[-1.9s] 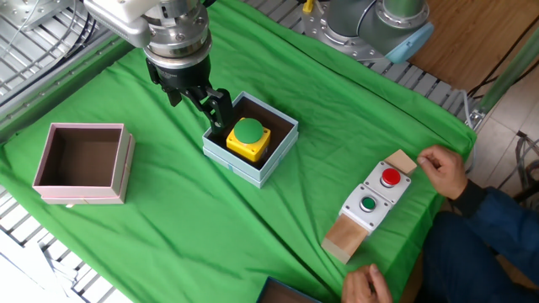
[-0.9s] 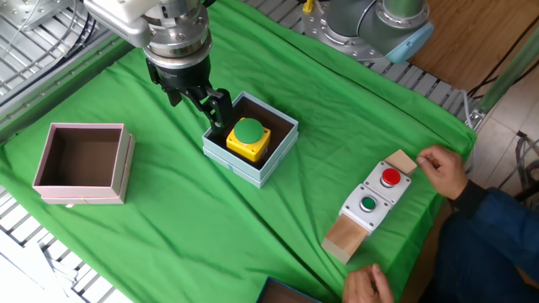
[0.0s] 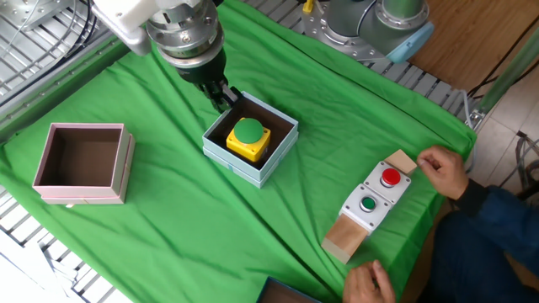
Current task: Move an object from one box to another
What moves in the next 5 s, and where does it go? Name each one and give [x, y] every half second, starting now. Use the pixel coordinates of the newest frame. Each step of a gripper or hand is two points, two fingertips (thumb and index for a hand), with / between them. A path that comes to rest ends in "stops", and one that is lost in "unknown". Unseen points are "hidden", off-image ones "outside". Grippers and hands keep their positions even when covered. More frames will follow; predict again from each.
yellow switch box with green button: [248, 140] [248, 140] [248, 140] [248, 140] [248, 140] [225, 130] [216, 123] [211, 119] [211, 119] [211, 119] [207, 116]
light blue open box: [250, 139] [250, 139] [250, 139] [250, 139] [250, 139] [229, 129] [220, 124] [215, 120] [215, 120] [215, 120] [210, 117]
hand on the right: [419, 160]/[419, 155] [416, 161]/[414, 156] [394, 163]/[384, 156] [372, 164]/[354, 156] [355, 166]/[330, 157] [277, 174]/[255, 156] [272, 159]/[255, 141] [282, 141]/[269, 127] [357, 124]/[354, 116] [318, 123]/[307, 104] [281, 118]/[268, 95]
gripper: [223, 105]/[222, 105] [226, 103]/[226, 102] [226, 102]/[225, 102] [215, 102]/[214, 101] [208, 102]/[207, 102] [201, 106]/[200, 105] [205, 105]/[204, 105] [201, 96]/[200, 95] [209, 94]/[190, 89] [227, 92]/[186, 87] [233, 94]/[191, 90]

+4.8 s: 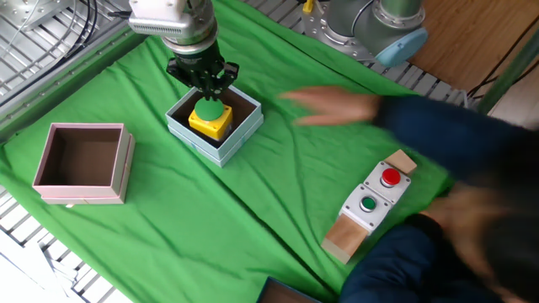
yellow switch box with green button: [211, 119] [202, 111] [193, 104] [190, 102] stops
light blue open box: [215, 120] [204, 113] [195, 106] stops
hand on the right: [294, 122]/[278, 96] [262, 112]/[252, 94] [238, 104]/[233, 91] [278, 112]/[274, 100] [331, 124]/[328, 119] [328, 125]/[329, 119] stops
gripper: [233, 94]/[190, 90] [232, 95]/[190, 92] [226, 95]/[183, 92] [222, 93]/[179, 89] [217, 92]/[175, 86] [206, 92]/[164, 87] [204, 95]/[164, 89] [208, 98]/[170, 91] [205, 102]/[167, 96] [206, 106]/[169, 99] [204, 108]/[168, 100]

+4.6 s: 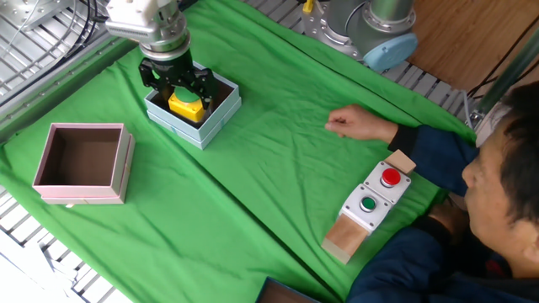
yellow switch box with green button: [190, 103] [189, 103] [188, 103] [187, 103] [186, 99] [185, 96] [184, 92] [163, 89] [141, 87] [110, 106] [97, 122]
gripper: [205, 106]/[168, 99] [204, 108]/[168, 101] [203, 111]/[166, 103] [195, 114]/[171, 108] [183, 109]/[182, 109] [182, 106]/[182, 106] [178, 96]/[177, 96] [162, 84]/[161, 84] [141, 89]/[140, 89] [108, 110]/[108, 110] [96, 132]/[95, 132]

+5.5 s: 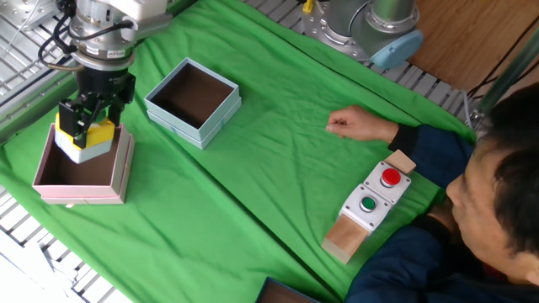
yellow switch box with green button: [84, 137] [80, 145] [80, 150] [84, 150] [85, 150] [86, 148] [84, 146] [83, 145] [86, 149] [91, 152] [95, 152]
gripper: [91, 140]/[90, 140] [87, 147]/[87, 147] [89, 151]/[88, 151] [101, 147]/[89, 155] [108, 140]/[90, 153] [108, 137]/[90, 152] [110, 134]/[91, 152] [108, 129]/[89, 149] [108, 134]/[91, 154] [114, 137]/[98, 157] [118, 137]/[104, 157]

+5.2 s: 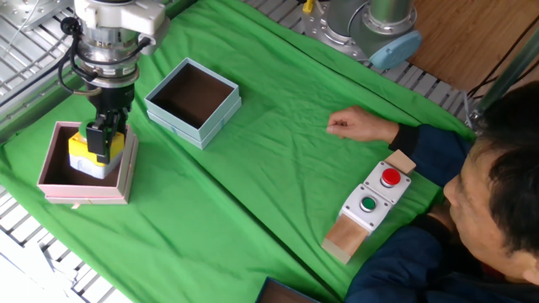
yellow switch box with green button: [96, 152] [99, 153] [106, 153] [112, 152] [115, 152] [117, 153] [123, 153] [130, 151] [135, 146] stops
pink open box: [89, 163] [93, 163] [99, 163] [105, 162] [107, 162] [109, 162] [115, 162] [120, 161] stops
gripper: [119, 137]/[106, 157] [123, 138]/[112, 158] [126, 139]/[116, 157] [132, 143]/[124, 155] [135, 142]/[127, 155] [132, 150]/[132, 150] [139, 150]/[138, 150] [144, 147]/[144, 148] [147, 144]/[147, 144] stops

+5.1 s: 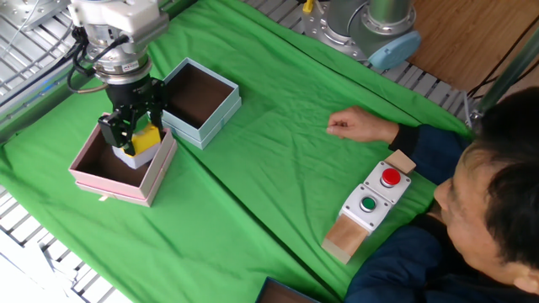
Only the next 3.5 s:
yellow switch box with green button: [136, 143] [122, 150] [116, 156] [120, 164] [123, 171] stops
gripper: [145, 142]/[145, 143] [134, 147]/[131, 149] [135, 140]/[114, 162] [136, 138]/[116, 167] [134, 141]/[123, 156] [131, 128]/[130, 129] [137, 111]/[137, 111] [146, 107]/[146, 107]

